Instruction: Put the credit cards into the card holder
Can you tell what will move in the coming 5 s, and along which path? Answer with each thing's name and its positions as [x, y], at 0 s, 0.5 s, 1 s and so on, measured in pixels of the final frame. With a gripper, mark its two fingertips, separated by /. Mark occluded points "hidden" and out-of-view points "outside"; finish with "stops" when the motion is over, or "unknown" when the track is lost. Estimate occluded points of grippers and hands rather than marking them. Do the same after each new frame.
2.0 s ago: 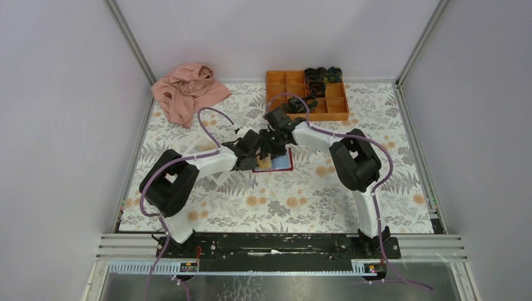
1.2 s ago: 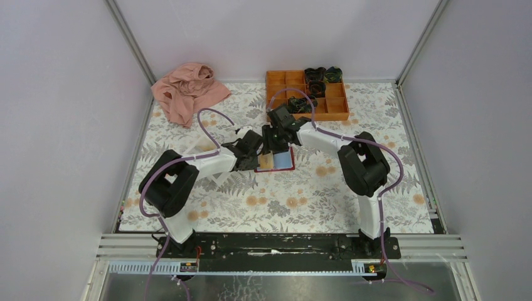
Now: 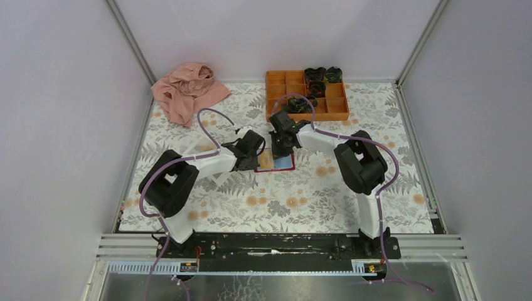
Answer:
white plastic tray: [213, 159] [213, 159] [213, 159] [213, 159] [213, 159] [213, 159] [213, 159] [214, 158] [223, 164] [229, 175] [232, 185]
gold card with black stripe: [207, 149] [207, 149] [207, 149] hidden hidden hidden hidden [210, 149] [220, 153] [226, 163] [228, 172]
gold card: hidden hidden hidden hidden hidden hidden hidden [209, 164] [219, 169] [225, 180] [228, 190]
robot's left gripper: [253, 166]/[253, 166] [253, 166]/[253, 166] [254, 166]/[254, 166] [246, 161]/[254, 159] [220, 145]/[236, 138] [196, 160]/[207, 147] [188, 174]/[197, 159] [186, 178]/[195, 163] [184, 178]/[193, 162] [184, 185]/[193, 169] [185, 184]/[193, 168]
robot's right gripper: [275, 158]/[275, 158] [272, 158]/[272, 158] [274, 158]/[275, 158] [271, 148]/[278, 147] [250, 120]/[256, 118] [213, 138]/[220, 133] [209, 146]/[217, 140] [222, 148]/[227, 143] [230, 152]/[232, 150] [248, 170]/[249, 168] [245, 182]/[249, 178]

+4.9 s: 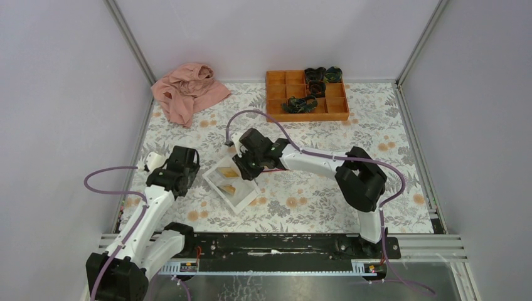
gold card with black stripe: [228, 172] [229, 173] [229, 173] [229, 173] [229, 173] [229, 173] [228, 173] [228, 174] [228, 173] [230, 170] [231, 152]
robot's left gripper: [185, 184]/[193, 169] [185, 182]/[193, 166] [181, 180]/[188, 163] [179, 179]/[187, 163] [179, 179]/[187, 163] [179, 180]/[187, 164] [180, 180]/[188, 164] [182, 178]/[190, 163] [182, 178]/[190, 162] [184, 175]/[192, 161] [197, 154]/[202, 150]
robot's right gripper: [244, 178]/[246, 174] [247, 181]/[254, 173] [226, 167]/[233, 159] [224, 181]/[230, 172] [220, 176]/[227, 169] [220, 177]/[226, 172] [221, 176]/[223, 174] [219, 175]/[222, 172] [221, 173]/[223, 171] [230, 164]/[230, 164] [231, 144]/[231, 144]

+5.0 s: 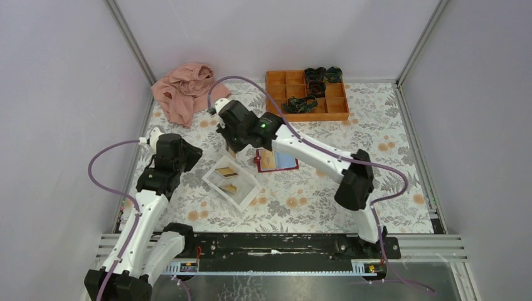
white plastic tray: [233, 183] [233, 183] [232, 184] [230, 186] [223, 190] [217, 194] stops
gold card with black stripe: [231, 152] [266, 141] [282, 139] [283, 137] [288, 140] [291, 144] [286, 155] [283, 164] [283, 165] [281, 164] [279, 163]
gold card with black stripe: [226, 172] [226, 172] [226, 173] [227, 174] [221, 177] [216, 180] stops
gold card: [229, 189] [229, 189] [228, 190] [226, 191] [219, 195] [214, 198] stops
robot's left gripper: [198, 154]/[202, 149] [247, 147]/[248, 146] [252, 157]/[252, 157] [243, 164]/[243, 164] [233, 167]/[233, 167] [257, 141]/[265, 137] [269, 142]/[278, 139] [272, 145]/[277, 145] [277, 150]/[279, 150] [277, 155]/[279, 155] [276, 157]/[277, 157]
robot's right gripper: [232, 144]/[232, 144] [272, 129]/[272, 129] [285, 127]/[285, 127] [283, 126]/[283, 126] [283, 128]/[283, 128] [293, 137]/[293, 137] [292, 149]/[292, 149] [291, 158]/[291, 158] [291, 158]/[291, 158] [288, 155]/[288, 155] [285, 155]/[285, 155]

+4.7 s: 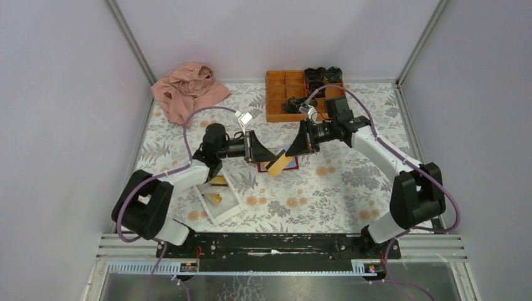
gold card with black stripe: [279, 163] [278, 164] [275, 157] [273, 152] [275, 155] stops
robot's left gripper: [276, 156]/[278, 156] [276, 158]/[276, 158] [274, 149]/[274, 149] [269, 148]/[269, 148] [267, 153]/[267, 153] [268, 152]/[268, 152] [269, 152]/[269, 152] [268, 156]/[268, 156] stops
robot's right gripper: [286, 154]/[286, 154] [285, 155]/[285, 155] [288, 146]/[292, 148] [300, 139]/[304, 140] [303, 149]/[304, 149] [295, 153]/[295, 153] stops

